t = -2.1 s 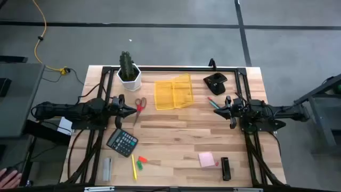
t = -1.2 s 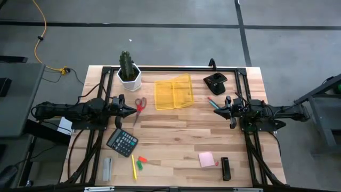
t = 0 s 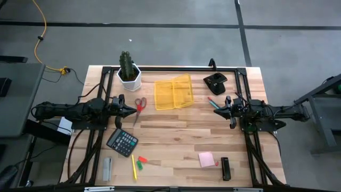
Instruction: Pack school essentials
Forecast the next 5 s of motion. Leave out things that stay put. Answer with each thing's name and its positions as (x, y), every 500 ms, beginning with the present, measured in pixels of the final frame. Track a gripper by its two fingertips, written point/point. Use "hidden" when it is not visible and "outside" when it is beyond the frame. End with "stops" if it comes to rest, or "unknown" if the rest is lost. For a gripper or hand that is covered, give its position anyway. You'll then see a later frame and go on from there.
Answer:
robot's left gripper: (137, 111)/(137, 111) (137, 111)/(137, 111) (137, 111)/(137, 111) (137, 111)/(137, 111) (137, 110)/(137, 110) (130, 96)/(130, 96) (134, 91)/(134, 91) stops
robot's right gripper: (213, 111)/(213, 111) (213, 111)/(213, 111) (215, 102)/(215, 102) (224, 90)/(224, 90) (206, 90)/(206, 90) (206, 85)/(206, 85) (205, 80)/(205, 80) (215, 95)/(218, 94) (218, 102)/(223, 101) (218, 106)/(223, 104) (218, 108)/(223, 106)

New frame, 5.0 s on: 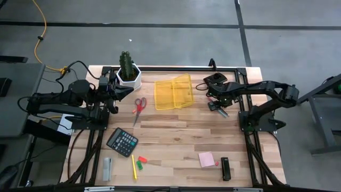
yellow translucent pencil case: (174, 93) (174, 93) (174, 93) (174, 93) (174, 93) (174, 93) (174, 93) (174, 93) (174, 93) (178, 93) (183, 94)
dark pencil with red cap: (217, 106) (218, 107) (219, 106) (215, 102) (205, 96) (196, 89) (189, 89) (185, 88) (185, 82) (193, 90) (197, 95)
robot's left gripper: (134, 89)/(134, 89) (134, 89)/(134, 89) (134, 89)/(134, 89) (134, 89)/(134, 89) (134, 89)/(134, 89) (135, 88)/(135, 88) (145, 86)/(145, 88) (148, 84)/(149, 90) (143, 82)/(143, 87) stops
robot's right gripper: (218, 108)/(223, 106) (219, 109)/(222, 108) (220, 109)/(220, 109) (220, 106)/(220, 106) (206, 104)/(206, 104) (195, 89)/(195, 89) (190, 92)/(190, 92) (180, 85)/(180, 85) (187, 86)/(187, 86) (194, 93)/(194, 93) (198, 97)/(198, 97)

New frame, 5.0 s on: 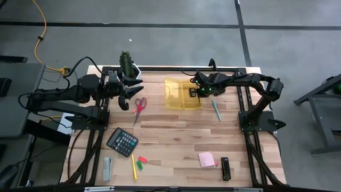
dark pencil with red cap: (197, 95) (198, 96) (196, 96) (185, 97) stops
robot's left gripper: (143, 81)/(143, 86) (143, 81)/(143, 87) (143, 81)/(143, 87) (143, 81)/(143, 87) (143, 81)/(143, 87) (143, 81)/(143, 86) (142, 79)/(144, 84) (141, 95)/(146, 98) (141, 103)/(147, 105) (144, 103)/(150, 105) (147, 104)/(147, 104)
robot's right gripper: (198, 97)/(198, 97) (199, 98)/(201, 98) (196, 96)/(199, 96) (194, 81)/(197, 81) (198, 83)/(200, 81) (191, 98)/(191, 97) (191, 93)/(191, 91) stops

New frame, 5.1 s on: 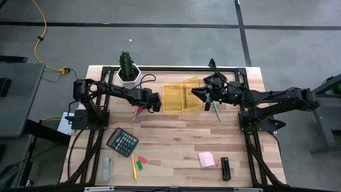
red-handled scissors: (140, 109) (141, 104) (150, 100) (159, 97) (167, 97) (168, 94) (169, 94) (170, 94) (172, 95) (184, 84) (189, 82)
robot's left gripper: (147, 104)/(147, 104) (150, 99)/(150, 100) (156, 97)/(155, 97) (157, 97)/(157, 97) (165, 96)/(165, 96) (165, 92)/(165, 92) (166, 89)/(166, 89) (167, 90)/(167, 90) (168, 88)/(166, 89) (152, 74)/(148, 77) (146, 69)/(146, 72)
robot's right gripper: (191, 91)/(192, 90) (191, 91)/(192, 90) (191, 90)/(192, 89) (189, 97)/(188, 94) (172, 106)/(170, 99) (168, 107)/(166, 102) (167, 104)/(166, 101) (167, 104)/(166, 102) (168, 105)/(167, 105) (181, 92)/(181, 92) (187, 87)/(187, 87)

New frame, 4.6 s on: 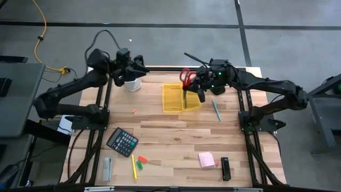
yellow translucent pencil case: (182, 96) (182, 96) (185, 96) (188, 97) (190, 99) stops
dark pencil with red cap: (185, 97) (185, 97) (188, 98) (190, 98) (192, 100) stops
red-handled scissors: (187, 82) (190, 82) (194, 88) (198, 94) (201, 99) stops
robot's left gripper: (149, 71)/(146, 74) (146, 70)/(146, 72) (147, 71)/(147, 74) (147, 71)/(147, 74) (147, 71)/(147, 74) (147, 71)/(147, 74) (147, 71)/(147, 74) (147, 71)/(147, 74) (147, 71)/(147, 74) (138, 92)/(139, 95) (132, 107)/(135, 110)
robot's right gripper: (183, 89)/(183, 88) (190, 88)/(190, 88) (194, 94)/(194, 94) (198, 99)/(198, 99) (200, 104)/(201, 104) (200, 103)/(203, 103) (196, 93)/(201, 91) (190, 84)/(191, 78) stops

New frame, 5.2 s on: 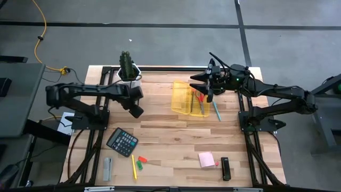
small pink eraser cap: hidden hidden hidden hidden (151, 83) (154, 84) (165, 91) (168, 91) (170, 89) (171, 87) (171, 86)
robot's left gripper: (132, 109)/(134, 112) (132, 110)/(135, 112) (133, 112)/(134, 113) (137, 108)/(138, 109) (151, 84)/(151, 85) (155, 85)/(155, 86) (167, 93)/(167, 94) (169, 85)/(169, 85) (169, 88)/(169, 88) stops
robot's right gripper: (190, 84)/(190, 78) (190, 84)/(190, 78) (190, 84)/(190, 78) (190, 85)/(190, 78) (190, 85)/(190, 78) (188, 86)/(188, 80) (175, 99)/(175, 92) (172, 94)/(173, 86) (168, 91)/(170, 82) stops

